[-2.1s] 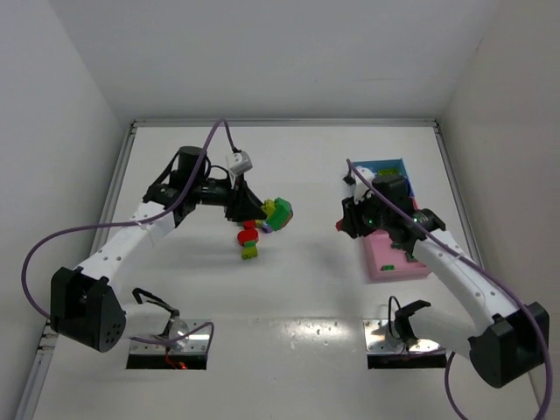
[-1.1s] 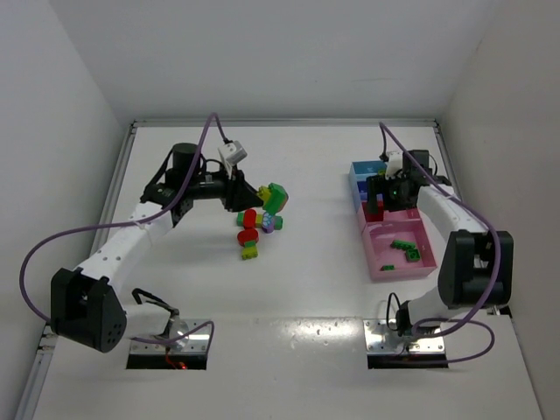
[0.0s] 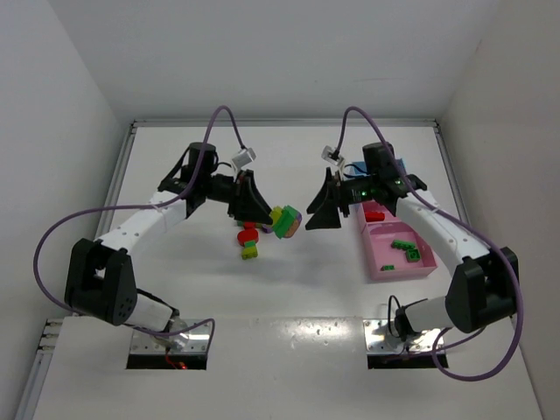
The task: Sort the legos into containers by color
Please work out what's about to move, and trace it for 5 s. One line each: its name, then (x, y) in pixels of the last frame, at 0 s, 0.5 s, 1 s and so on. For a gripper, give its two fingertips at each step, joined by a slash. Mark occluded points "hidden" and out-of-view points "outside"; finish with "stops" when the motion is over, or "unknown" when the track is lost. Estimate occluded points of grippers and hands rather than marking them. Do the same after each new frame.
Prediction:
lime lego brick: (276, 213) (277, 213) (277, 210) (268, 195) (287, 178) (345, 169) (362, 167) (366, 164) (369, 173) stops
purple lego with orange print: (294, 224) (295, 226) (297, 228) (309, 230) (342, 226) (389, 217) hidden hidden (379, 217) (352, 226) (334, 234)
green lego brick: (291, 212) (292, 212) (294, 213) (308, 215) (342, 212) (387, 205) (401, 199) (398, 200) (382, 204) (355, 211) (335, 218)
green lego brick: (281, 229) (282, 230) (284, 230) (298, 230) (333, 224) (380, 213) (393, 207) (390, 208) (371, 213) (343, 223) (323, 232)
flat green lego plate: (287, 221) (288, 222) (290, 223) (304, 224) (339, 219) (385, 210) (398, 203) (394, 204) (376, 209) (349, 218) (330, 227)
robot's left gripper: (274, 216)/(273, 221) (276, 216)/(275, 221) (277, 214)/(276, 219) (260, 187)/(261, 193) (272, 181)/(276, 186) (344, 162)/(349, 167) (356, 167)/(362, 171) (359, 164)/(367, 170) (356, 166)/(368, 175) (274, 162)/(274, 176) (297, 214)/(295, 232)
robot's right gripper: (305, 226)/(306, 211) (297, 224)/(297, 214) (296, 223)/(296, 218) (311, 227)/(312, 221) (344, 228)/(349, 223) (388, 216)/(399, 214) (400, 211)/(411, 210) (398, 211)/(409, 211) (383, 215)/(392, 213) (343, 227)/(346, 221) (328, 234)/(328, 227)

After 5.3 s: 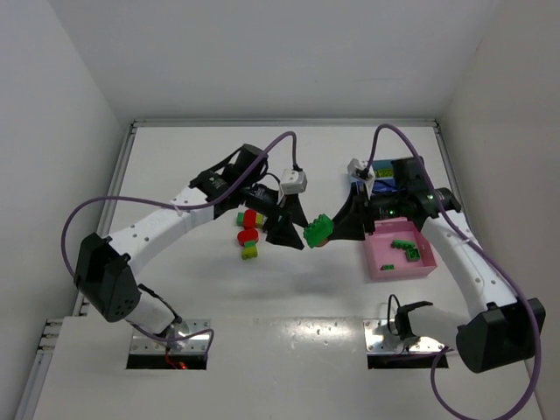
purple lego with orange print: (325, 239) (325, 243) (326, 245) (326, 246) (326, 244) (325, 244) (323, 244) (322, 241) (336, 236) (358, 214) (371, 191)
green lego brick: (324, 221) (323, 227) (323, 230) (324, 230) (323, 229) (323, 228) (321, 228) (319, 225) (299, 207) (283, 189) (278, 181)
green lego brick: (312, 237) (313, 243) (315, 246) (316, 247) (314, 246) (314, 246) (311, 246) (309, 242) (292, 224) (278, 207) (274, 198)
flat green lego plate: (319, 231) (319, 236) (320, 239) (320, 240) (320, 239) (319, 238) (317, 238) (315, 234) (296, 217) (282, 199) (277, 190)
robot's left gripper: (308, 227)/(304, 247) (310, 227)/(307, 240) (316, 229)/(311, 244) (317, 231)/(313, 245) (319, 227)/(316, 244) (317, 224)/(316, 239) (317, 230)/(315, 238) (314, 224)/(313, 233) (297, 203)/(297, 211) (271, 186)/(275, 194) (271, 181)/(275, 188)
robot's right gripper: (327, 235)/(327, 228) (326, 240)/(326, 232) (327, 243)/(327, 234) (328, 243)/(328, 235) (328, 242)/(328, 234) (326, 242)/(326, 233) (324, 241)/(324, 232) (326, 240)/(326, 231) (337, 250)/(338, 241) (365, 206)/(374, 203) (377, 182)/(386, 182)

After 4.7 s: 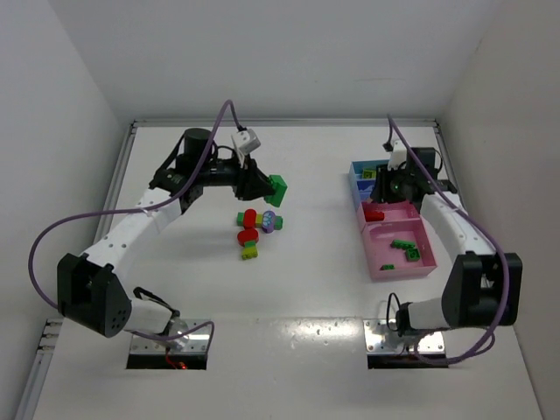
purple lego with orange print: (370, 199) (373, 188) (376, 192) (376, 192) (376, 192) (376, 192) (376, 192) (376, 192) hidden hidden hidden
green lego brick: (277, 181) (279, 181) (281, 186) (283, 191) (286, 194) (289, 195) (285, 190) (276, 185) (279, 201) (283, 217) (287, 228)
green lego brick: (273, 199) (274, 199) (276, 203) (279, 208) (281, 210) (284, 212) (281, 207) (275, 202) (276, 219) (278, 236) (280, 247)
flat green lego plate: (277, 191) (278, 191) (279, 195) (282, 200) (284, 203) (287, 204) (283, 198) (276, 193) (278, 210) (281, 226) (283, 238)
robot's left gripper: (270, 183)/(274, 190) (272, 182)/(276, 189) (275, 188)/(277, 194) (278, 193)/(281, 199) (279, 194)/(283, 202) (284, 199)/(287, 205) (285, 193)/(288, 199) (273, 189)/(273, 189) (277, 199)/(276, 199) (287, 232)/(283, 239) (285, 226)/(283, 235)
robot's right gripper: (373, 195)/(382, 193) (374, 186)/(387, 185) (351, 183)/(364, 177) (317, 196)/(320, 189) (306, 193)/(312, 186) (302, 196)/(308, 189) (301, 199)/(309, 192) (314, 203)/(323, 195) (316, 208)/(324, 200) (318, 214)/(327, 206) (317, 224)/(320, 213)

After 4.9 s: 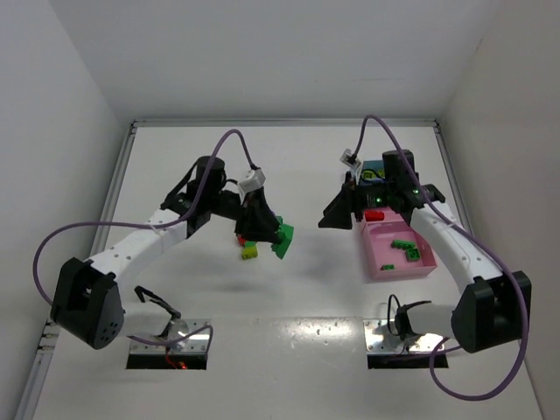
green lego brick: (286, 231) (291, 212) (294, 204) (295, 205) (299, 202) (301, 200) (327, 191) (359, 187) (375, 197) (386, 234) (379, 257)
green lego brick: (279, 250) (285, 229) (289, 222) (290, 223) (295, 219) (295, 217) (292, 215) (288, 211) stops
flat green lego plate: (283, 241) (288, 221) (291, 213) (292, 214) (295, 210) (294, 208) (288, 205) (284, 200) stops
robot's left gripper: (283, 232)/(281, 241) (285, 212)/(288, 220) (287, 205)/(291, 212) (289, 207)/(293, 214) (295, 203)/(298, 211) (294, 201)/(298, 209) (289, 199)/(294, 207) (285, 195)/(290, 202) (283, 194)/(288, 201) (284, 197)/(290, 204) (283, 192)/(288, 198)
robot's right gripper: (318, 223)/(322, 213) (304, 218)/(308, 207) (301, 214)/(309, 205) (298, 211)/(303, 205) (298, 211)/(302, 206) (300, 208)/(302, 205) (324, 197)/(327, 196) (358, 192)/(362, 192) (375, 201)/(379, 200) (389, 240)/(392, 238) (371, 239)/(388, 226)

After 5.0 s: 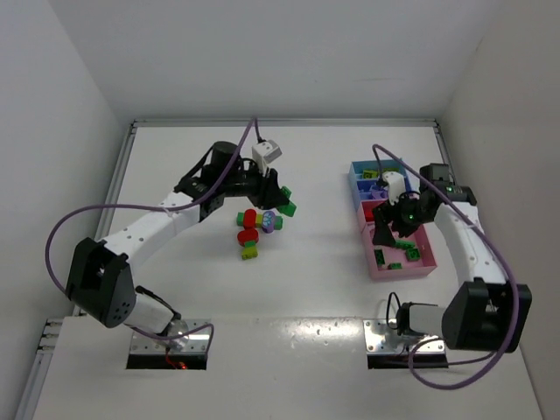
green lego brick: (288, 209) (287, 208) (288, 207) (288, 207) (289, 205) (290, 203) (313, 196) (358, 206) (385, 237) (382, 245) (381, 248)
flat green lego plate: (283, 199) (282, 198) (283, 197) (283, 198) (285, 196) (285, 194) (273, 194) (279, 196) (295, 201) (313, 206) (370, 230)
robot's left gripper: (283, 194)/(289, 200) (282, 195)/(287, 198) (283, 193)/(288, 197) (284, 194)/(290, 197) (286, 192)/(291, 196) (283, 190)/(290, 193) (270, 190)/(278, 192) (278, 200)/(284, 205) (297, 196)/(301, 201) (306, 197)/(311, 202) (376, 225)/(379, 230)
robot's right gripper: (373, 242)/(390, 229) (311, 210)/(321, 203) (296, 207)/(305, 203) (289, 204)/(300, 200) (292, 205)/(294, 204) (294, 203)/(295, 202) (314, 199)/(316, 198) (369, 206)/(372, 204) (392, 246)/(394, 244) (387, 253)/(406, 237) (423, 192)/(463, 182)

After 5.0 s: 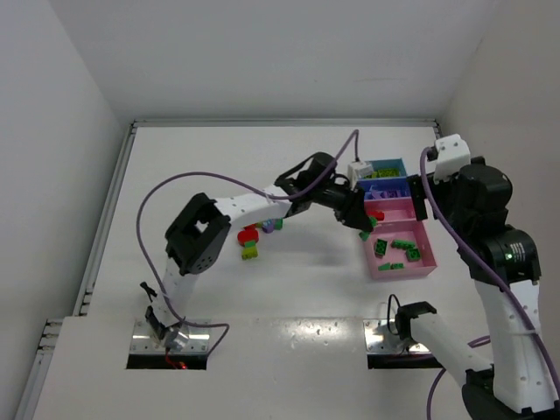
flat green lego plate: (367, 228) (398, 251) (394, 255) (386, 257) stops
robot's left gripper: (370, 224)/(373, 229) (401, 245)/(404, 250) (397, 225)/(405, 237) (338, 169)/(348, 179) (245, 170)/(257, 183) (236, 224)/(231, 243) (260, 241)/(244, 254) (260, 243)/(243, 252) (259, 244)/(243, 252) (255, 249)/(241, 256) (266, 247)/(257, 253)
robot's right gripper: (422, 194)/(461, 183) (429, 193)/(470, 187) (421, 201)/(461, 194) (400, 200)/(436, 188) (334, 219)/(348, 200) (332, 215)/(346, 194) (343, 212)/(360, 193) (352, 210)/(370, 193) stops

